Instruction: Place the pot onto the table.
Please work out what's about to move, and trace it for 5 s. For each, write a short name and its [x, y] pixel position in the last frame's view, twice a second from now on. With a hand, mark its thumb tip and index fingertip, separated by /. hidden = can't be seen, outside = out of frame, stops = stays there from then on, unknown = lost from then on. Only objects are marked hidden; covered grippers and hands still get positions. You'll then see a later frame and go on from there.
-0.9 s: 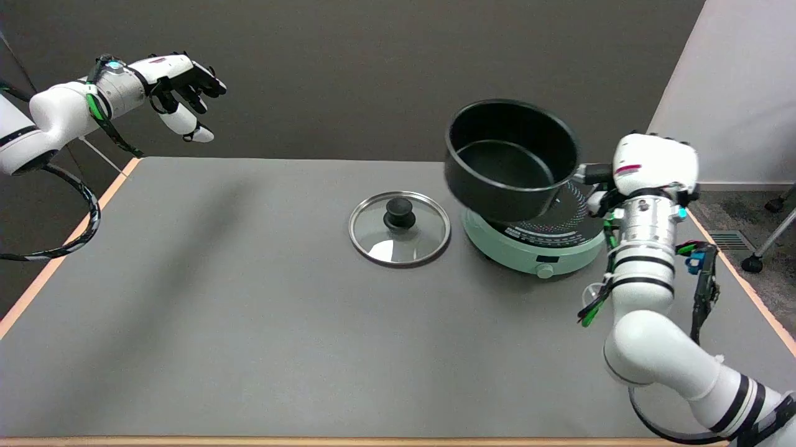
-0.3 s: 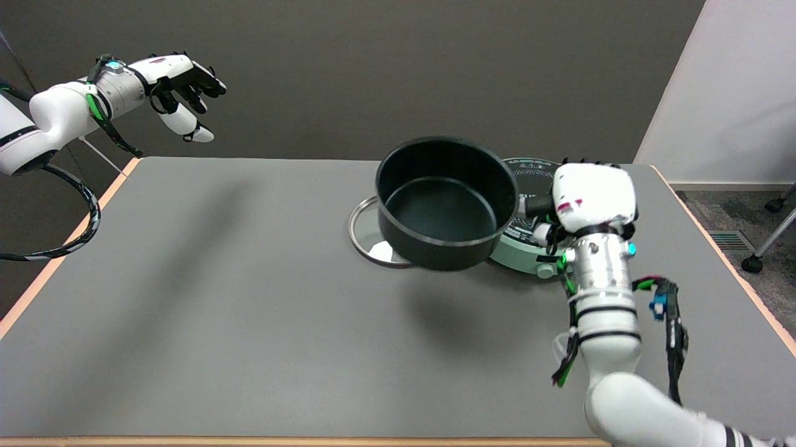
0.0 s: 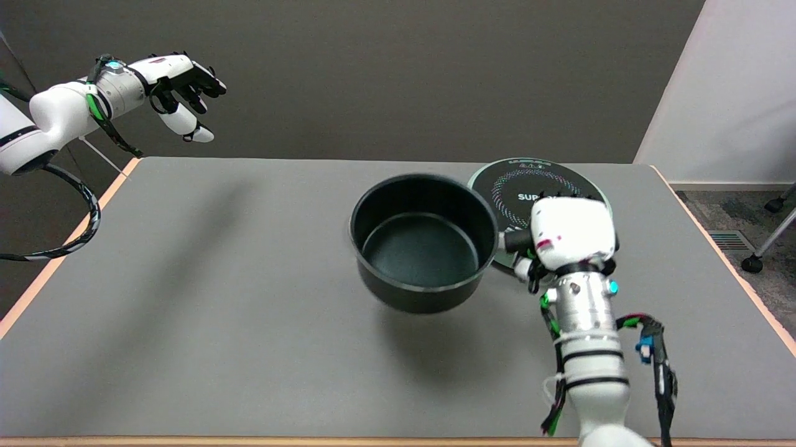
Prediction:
black saucepan with handle: [435, 242] [407, 291] [397, 309] stops
right white robot hand: [524, 257]/[539, 243] [497, 302]/[511, 287] [485, 317]/[499, 303] [482, 318]/[495, 305] [479, 320]/[491, 307] [479, 325]/[490, 299] [495, 339]/[493, 240] [514, 306]/[519, 188] [556, 231]/[612, 91] [619, 124]/[714, 48] [668, 119]/[728, 62]

